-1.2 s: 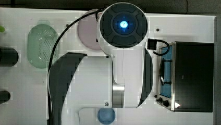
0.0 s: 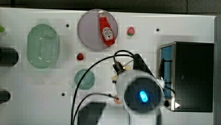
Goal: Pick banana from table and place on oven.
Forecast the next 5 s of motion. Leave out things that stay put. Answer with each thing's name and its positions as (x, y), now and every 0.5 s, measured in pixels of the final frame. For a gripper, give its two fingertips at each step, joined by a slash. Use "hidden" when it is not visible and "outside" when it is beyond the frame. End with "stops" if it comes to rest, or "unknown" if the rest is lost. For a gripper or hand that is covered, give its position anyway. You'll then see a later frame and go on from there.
peeled toy banana: (121, 72) hidden (121, 72) (121, 72) (121, 72) hidden hidden (163, 56) (200, 64) (205, 70) (198, 72)
gripper: (132, 88)/(120, 70) (124, 84)/(114, 70) (126, 78)/(117, 66) (124, 82)/(117, 72) (120, 75)/(117, 71) (122, 77)/(118, 71) (130, 69)/(126, 61) (160, 64)/(154, 56) (201, 76)/(195, 69) (208, 83)/(203, 77) (213, 86)/(203, 74)

